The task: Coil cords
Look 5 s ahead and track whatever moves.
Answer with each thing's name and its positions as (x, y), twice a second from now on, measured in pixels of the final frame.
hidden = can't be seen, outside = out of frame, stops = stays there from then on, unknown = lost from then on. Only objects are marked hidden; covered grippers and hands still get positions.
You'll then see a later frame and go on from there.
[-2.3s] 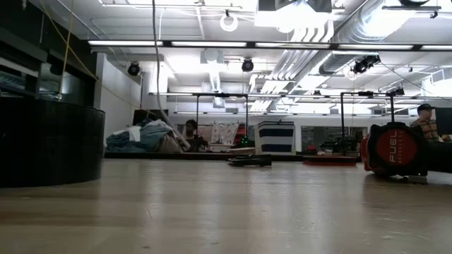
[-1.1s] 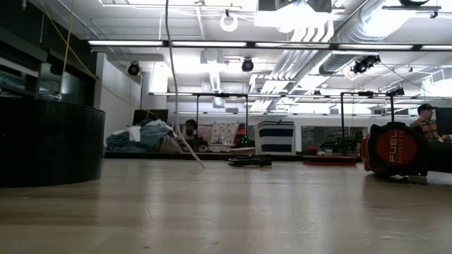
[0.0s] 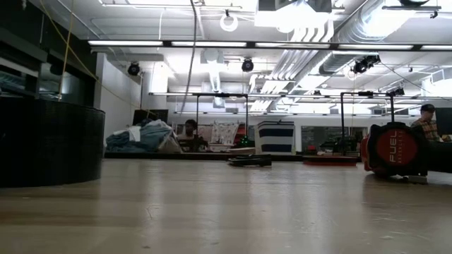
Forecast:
white cord: (193, 54) (187, 65) (198, 62) (206, 57) (208, 57) (212, 58) (196, 71) (186, 42) (186, 51) (160, 56) (162, 56)

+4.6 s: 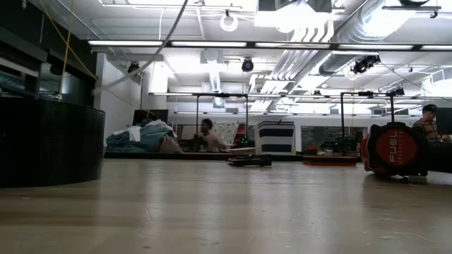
white cord: (154, 56) (164, 56) (167, 55) (171, 55) (180, 62) (192, 64) (201, 59) (197, 63) (191, 59) (198, 57) (205, 54)

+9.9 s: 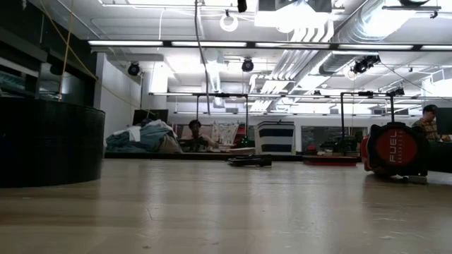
white cord: (203, 56) (205, 59) (208, 61) (208, 61) (206, 62) (208, 64) (209, 65) (206, 62) (202, 60) (200, 58) (197, 57)

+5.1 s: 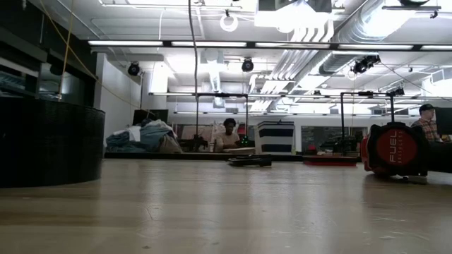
white cord: (196, 56) (201, 47) (206, 38) (195, 32) (174, 27) (177, 27) (180, 27) (183, 28) (183, 27) (179, 23) (182, 20)

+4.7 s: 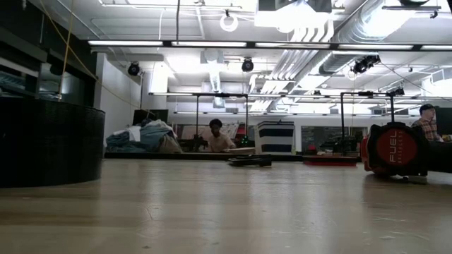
white cord: (177, 21) (185, 19) (193, 18) (194, 17) (190, 19) (184, 16) (177, 14) hidden hidden hidden (191, 30)

